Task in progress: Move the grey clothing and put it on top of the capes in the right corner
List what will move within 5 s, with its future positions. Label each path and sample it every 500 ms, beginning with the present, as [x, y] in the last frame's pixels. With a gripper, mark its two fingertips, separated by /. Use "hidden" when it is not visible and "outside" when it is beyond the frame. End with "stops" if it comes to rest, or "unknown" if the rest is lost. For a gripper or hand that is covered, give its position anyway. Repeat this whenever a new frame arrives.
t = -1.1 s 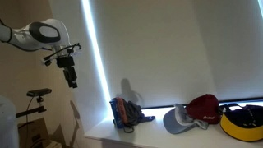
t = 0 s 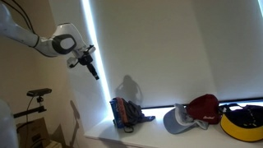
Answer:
grey clothing: [132, 114] [132, 114] [132, 114] [132, 114] [132, 114] [132, 114] [132, 114] [132, 114] [132, 114] [133, 113] [135, 107]
gripper: [98, 78]/[95, 74] [112, 90]/[111, 84] [116, 87]/[115, 80] [127, 95]/[129, 88] [127, 102]/[130, 95] [128, 106]/[131, 100] [127, 106]/[131, 99] [127, 109]/[130, 101] [127, 108]/[130, 103] [128, 106]/[129, 105] [134, 89]/[134, 89]

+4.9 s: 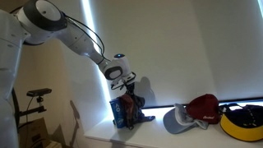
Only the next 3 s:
grey clothing: [134, 110] [140, 98] [157, 83] [190, 67] [224, 50] [227, 76] [230, 101]
gripper: [133, 96]/[133, 96] [134, 69]/[134, 69] [143, 45]/[143, 45] [169, 11]/[168, 11] outside [239, 40]/[239, 38] [239, 49]/[239, 42]

